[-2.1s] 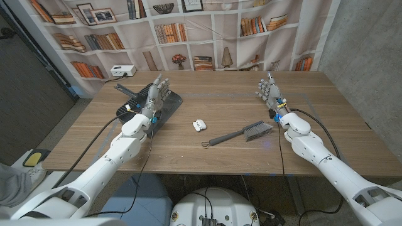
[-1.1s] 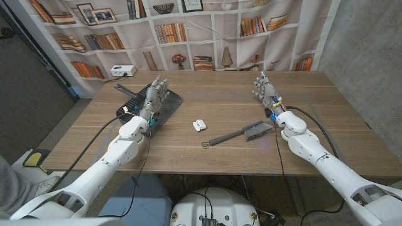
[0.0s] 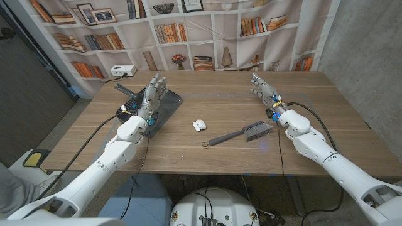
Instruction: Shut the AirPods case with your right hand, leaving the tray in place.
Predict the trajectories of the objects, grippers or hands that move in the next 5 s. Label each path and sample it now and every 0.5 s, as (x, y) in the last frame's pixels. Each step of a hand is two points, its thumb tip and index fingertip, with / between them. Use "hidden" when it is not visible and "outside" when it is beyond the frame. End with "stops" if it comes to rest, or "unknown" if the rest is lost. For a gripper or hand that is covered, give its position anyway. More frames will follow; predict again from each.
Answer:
left robot hand: (158, 73)/(165, 77) (161, 75)/(168, 79) (162, 76)/(169, 80) (162, 78)/(168, 81) (159, 79)/(166, 83) (157, 80)/(165, 84) (156, 81)/(164, 85) (156, 82)/(164, 86) (157, 82)/(164, 86) (161, 81)/(168, 86) (163, 81)/(169, 85)
right robot hand: (254, 73)/(253, 76) (251, 76)/(253, 76) (248, 79)/(251, 76) (243, 81)/(247, 75) (238, 83)/(243, 75) (233, 86)/(239, 75) (228, 90)/(234, 76) (224, 93)/(230, 77) (219, 96)/(225, 78) (216, 98)/(220, 79) (214, 100)/(217, 80)

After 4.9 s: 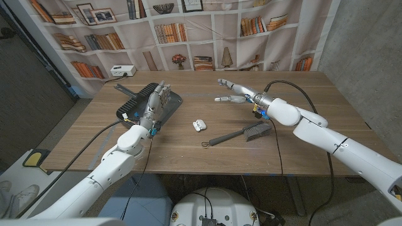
left robot hand: (163, 81)/(170, 85) (161, 82)/(168, 85) (161, 83)/(167, 87) (160, 85)/(165, 88) (159, 86)/(164, 89) (158, 86)/(163, 88) (157, 86)/(162, 88) (158, 87)/(163, 89) (159, 87)/(163, 89) stops
right robot hand: (215, 100)/(218, 80) (212, 102)/(214, 82) (209, 108)/(209, 84) (206, 111)/(204, 87) (204, 115)/(200, 90) (204, 117)/(199, 93) (206, 119)/(198, 96) (206, 121)/(198, 98) (206, 124)/(197, 101) (206, 127)/(196, 103) (207, 128)/(196, 105)

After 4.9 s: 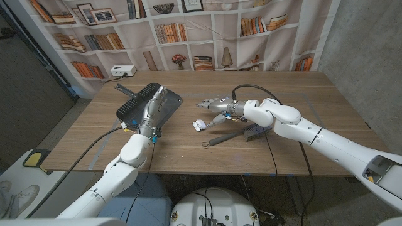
left robot hand: (163, 87)/(166, 89) (162, 87)/(166, 89) (162, 87)/(166, 89) (162, 88)/(167, 90) (163, 89)/(168, 91) (163, 90)/(169, 91) (164, 90)/(170, 92) (165, 91)/(170, 92) (165, 92)/(170, 93) stops
right robot hand: (207, 128)/(196, 105) (207, 129)/(196, 107) (208, 130)/(196, 109) (209, 131)/(197, 109) (210, 132)/(197, 110) (210, 132)/(197, 111) (209, 134)/(198, 112) (208, 134)/(198, 114) (208, 134)/(199, 116) (208, 134)/(200, 117) (207, 134)/(201, 119)

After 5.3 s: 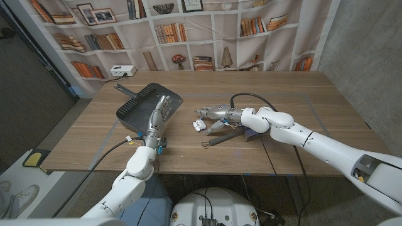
white AirPods case: (199, 125) (199, 126) (199, 126) (199, 127) (198, 127) (197, 127) (197, 128) (198, 127) (199, 126) (203, 121) (206, 116)
right robot hand: (206, 134)/(201, 119) (205, 133)/(200, 120) (204, 133)/(199, 120) (203, 132)/(198, 121) (203, 132)/(197, 121) (202, 132)/(196, 121) (202, 132)/(195, 121) (203, 131)/(196, 121) (205, 130)/(199, 120) (207, 126)/(202, 116) (210, 122)/(206, 112)

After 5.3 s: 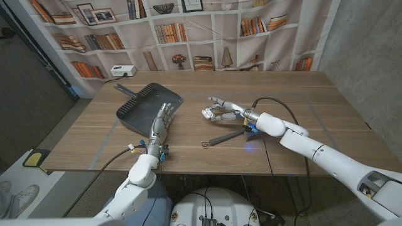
white AirPods case: (208, 114) (211, 104) (213, 98) (214, 95) (213, 93) (212, 93) (211, 94) (210, 95) (211, 96) (212, 97) (213, 97)
left robot hand: (165, 104)/(170, 104) (165, 104)/(170, 104) (166, 102)/(173, 101) (169, 99)/(176, 99) (175, 96)/(183, 97) (182, 95)/(191, 97) (190, 95)/(200, 98) (195, 95)/(207, 99) (199, 95)/(209, 100) stops
right robot hand: (211, 119)/(208, 109) (215, 110)/(211, 100) (217, 105)/(214, 94) (217, 101)/(215, 91) (217, 100)/(214, 89) (216, 99)/(213, 89) (214, 100)/(212, 90) (213, 101)/(212, 90) (213, 102)/(212, 91) (214, 104)/(213, 92) (215, 104)/(215, 93)

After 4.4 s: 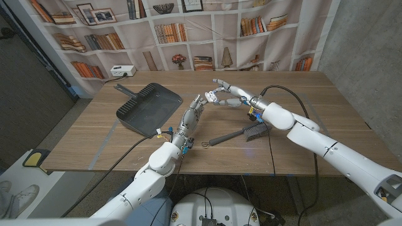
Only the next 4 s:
left robot hand: (199, 95)/(209, 100) (198, 95)/(210, 99) (197, 96)/(209, 100) (196, 96)/(209, 100) (198, 95)/(211, 99) (197, 95)/(210, 99) (188, 94)/(202, 96) (179, 92)/(195, 93) (174, 91)/(191, 91)

